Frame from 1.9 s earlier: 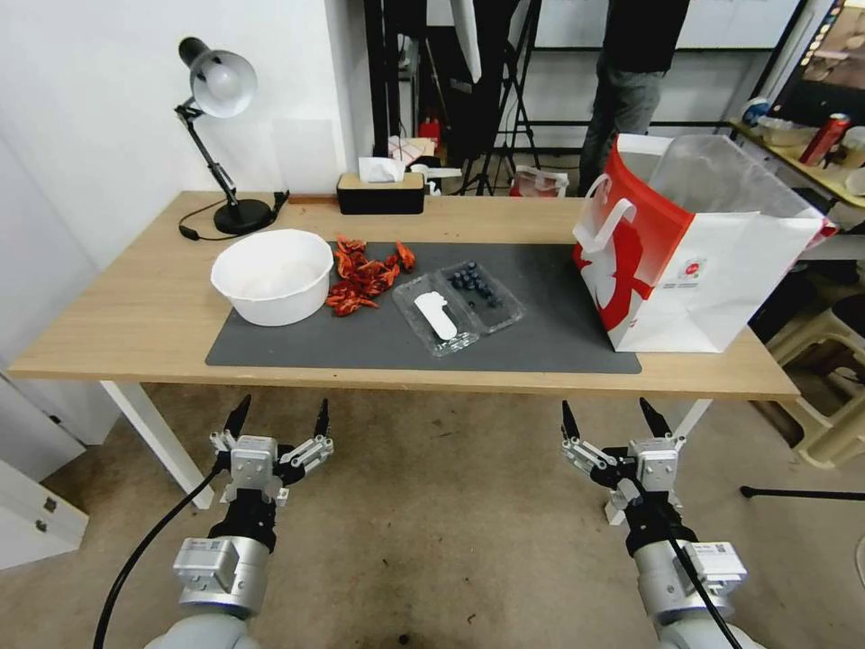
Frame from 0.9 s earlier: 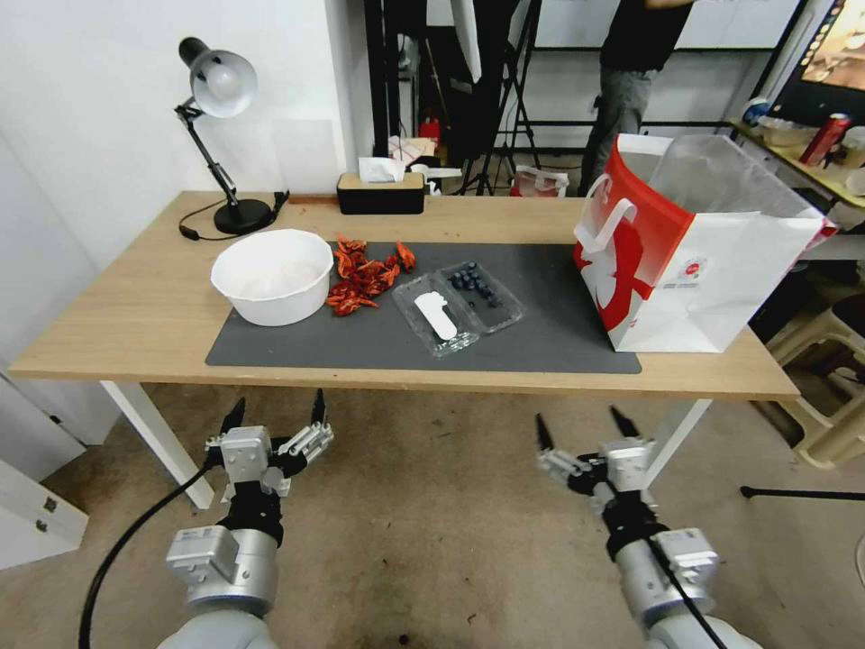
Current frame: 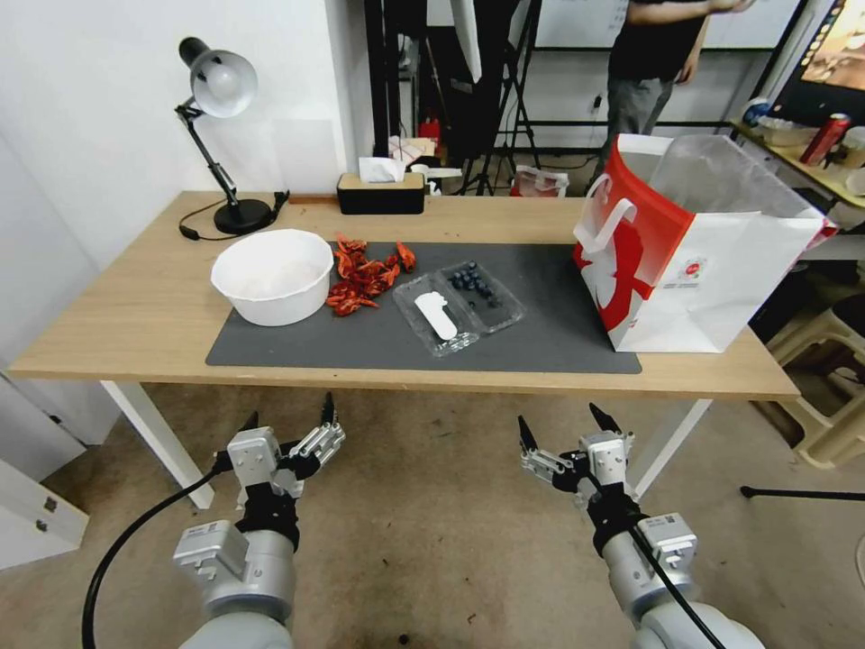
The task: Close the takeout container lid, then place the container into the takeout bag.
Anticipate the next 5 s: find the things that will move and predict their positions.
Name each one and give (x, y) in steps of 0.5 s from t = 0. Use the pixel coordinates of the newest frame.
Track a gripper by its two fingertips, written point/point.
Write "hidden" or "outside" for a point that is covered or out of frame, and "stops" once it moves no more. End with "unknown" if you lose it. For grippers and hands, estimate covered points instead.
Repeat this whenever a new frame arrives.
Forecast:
robot's right gripper: (588, 406)/(521, 419) (572, 364)/(511, 375) (536, 329)/(480, 342) (542, 280)/(485, 287) (550, 278)/(496, 286) (555, 290)/(502, 298) (553, 293)/(502, 301) (554, 295)/(502, 303) (557, 299)/(506, 306) (561, 301)/(508, 307) (565, 304)/(513, 308)

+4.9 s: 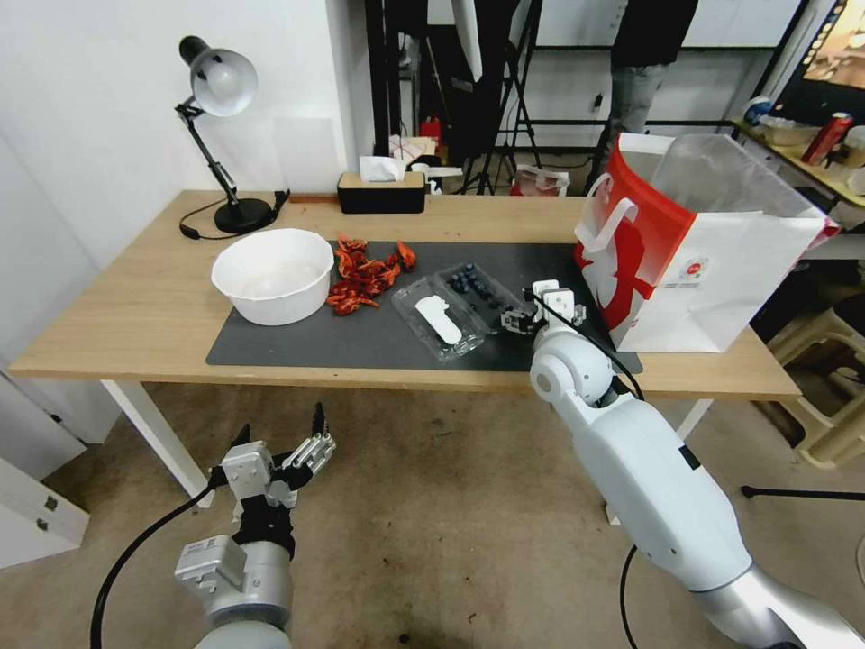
clear plastic blueberry container: (461, 310) (470, 300) (478, 312) stops
robot's left gripper: (253, 426)/(320, 405) (252, 425)/(320, 405) (256, 427)/(323, 407) (254, 429)/(322, 408) (257, 426)/(325, 406) (272, 420)/(339, 404) (311, 411)/(370, 393) (400, 380)/(441, 357) (463, 366)/(494, 331) (488, 354)/(518, 315) (488, 357)/(518, 319)
robot's right gripper: (564, 302)/(511, 306) (574, 312)/(520, 316) (582, 318)/(528, 320) (580, 303)/(523, 303) (579, 274)/(521, 280) (631, 317)/(573, 331) (629, 384)/(575, 397) (627, 407)/(573, 420) (640, 409)/(582, 420) stops

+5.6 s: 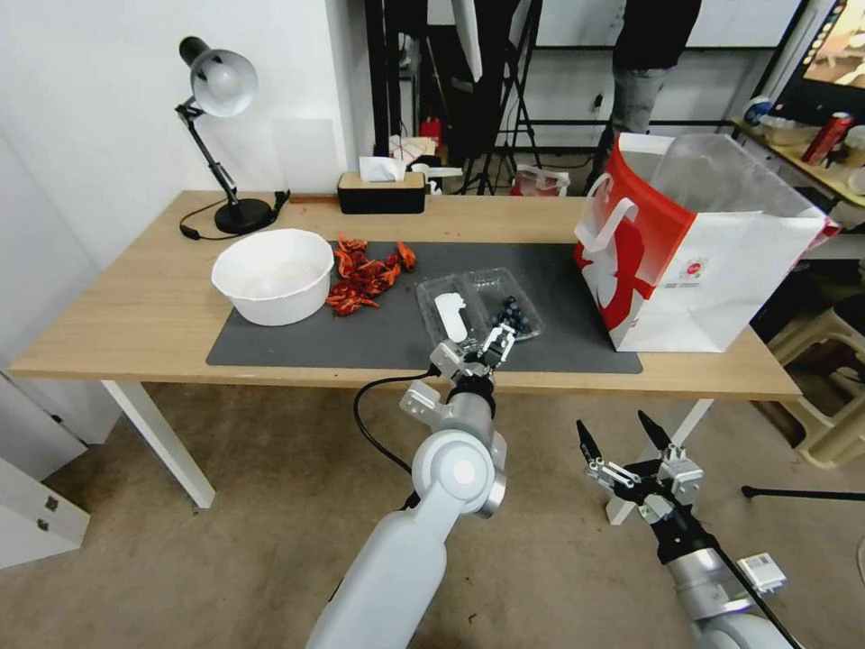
clear plastic blueberry container: (478, 312) (478, 311) (478, 309) (481, 306) (487, 300) (494, 297) (498, 295) (500, 295) stops
robot's left gripper: (481, 355)/(509, 316) (477, 354)/(504, 315) (471, 350)/(496, 309) (469, 339)/(493, 298) (473, 327)/(496, 286) (476, 318)/(502, 280) (479, 310)/(509, 279) (485, 304)/(518, 281) (490, 300)/(525, 282) (503, 291)/(540, 276) (522, 285)/(561, 270)

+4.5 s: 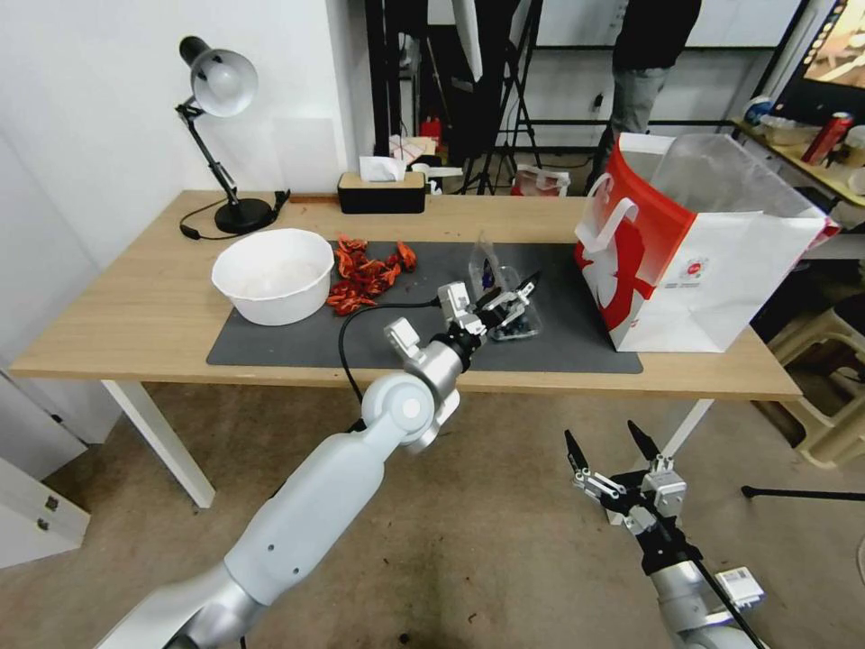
robot's left gripper: (503, 291)/(540, 276) (522, 285)/(561, 270) (529, 297)/(568, 281) (526, 306)/(549, 298) (527, 310)/(527, 310) (529, 309)/(529, 309) (523, 309)/(523, 309) (528, 306)/(529, 306) (529, 306)/(529, 306) (528, 305)/(528, 305) (520, 303)/(520, 303)
robot's right gripper: (626, 422)/(567, 433) (626, 421)/(567, 431) (626, 418)/(567, 429) (625, 413)/(565, 424) (626, 399)/(567, 410) (636, 341)/(595, 330) (578, 326)/(553, 299) (568, 319)/(540, 288) (569, 314)/(535, 284) (564, 292)/(529, 265) (543, 294)/(505, 271)

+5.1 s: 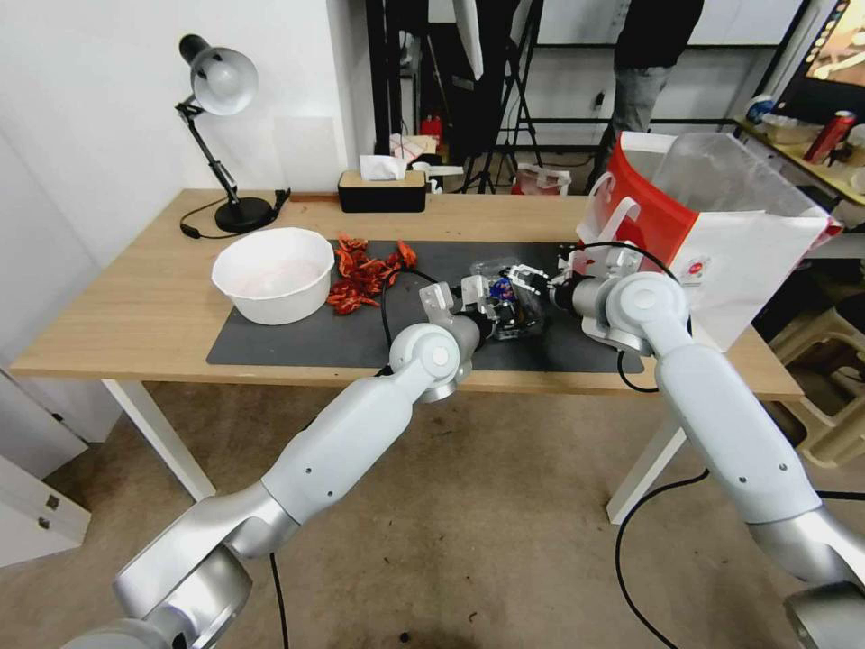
clear plastic blueberry container: (507, 297) (507, 296) (505, 298) (503, 299) (500, 299) (500, 300) (499, 300) (498, 299) (496, 298) (518, 284) (547, 222)
robot's left gripper: (519, 303)/(519, 303) (519, 301)/(519, 300) (515, 298)/(515, 298) (512, 296)/(512, 296) (512, 296)/(512, 296) (509, 297)/(509, 297) (491, 301)/(491, 301) (455, 309)/(456, 309) (415, 327)/(426, 322) (399, 363)/(433, 347) (374, 374)/(417, 354)
robot's right gripper: (540, 295)/(502, 272) (536, 294)/(497, 275) (534, 296)/(494, 277) (527, 301)/(487, 282) (520, 302)/(490, 288) (510, 298)/(503, 295) (510, 296)/(509, 296) (510, 294)/(510, 294) (508, 288)/(508, 288) (528, 265)/(528, 265) (550, 226)/(550, 226)

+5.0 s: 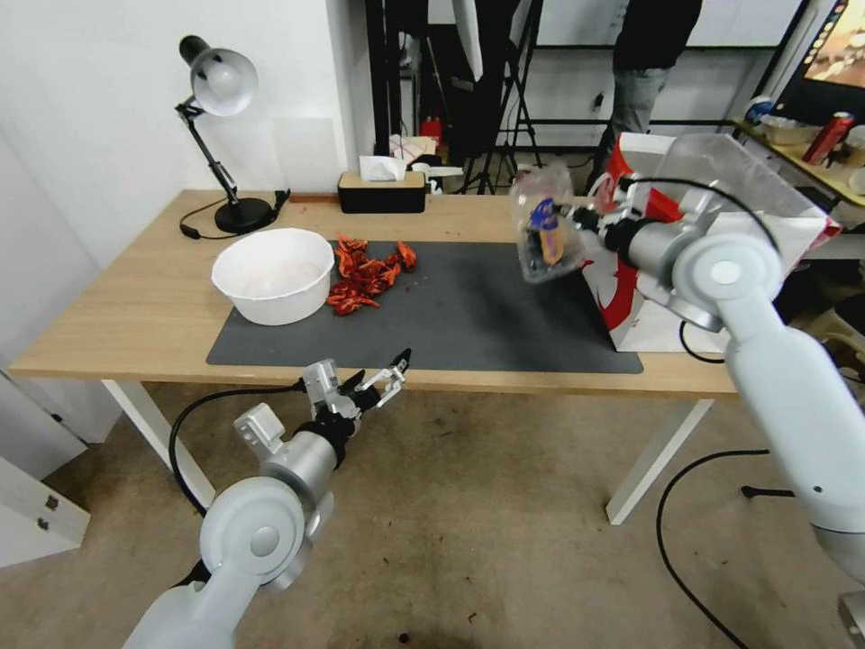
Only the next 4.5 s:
clear plastic blueberry container: (547, 222) (584, 149) (631, 152) (677, 155) (705, 157) hidden hidden hidden hidden hidden
robot's left gripper: (374, 374)/(417, 354) (355, 375)/(400, 356) (356, 379)/(399, 360) (354, 382)/(398, 362) (348, 380)/(393, 363) (305, 368)/(362, 363) (294, 378)/(354, 376) (286, 393)/(346, 389) (285, 402)/(345, 397) (290, 409)/(350, 404)
robot's right gripper: (550, 226)/(550, 226) (603, 129)/(602, 129) (748, 29)/(748, 29) (751, 109)/(750, 109) (756, 136)/(718, 126) (753, 110)/(685, 95) (690, 162)/(624, 168) (673, 272)/(608, 282) (661, 384)/(597, 386) (643, 410)/(581, 410)

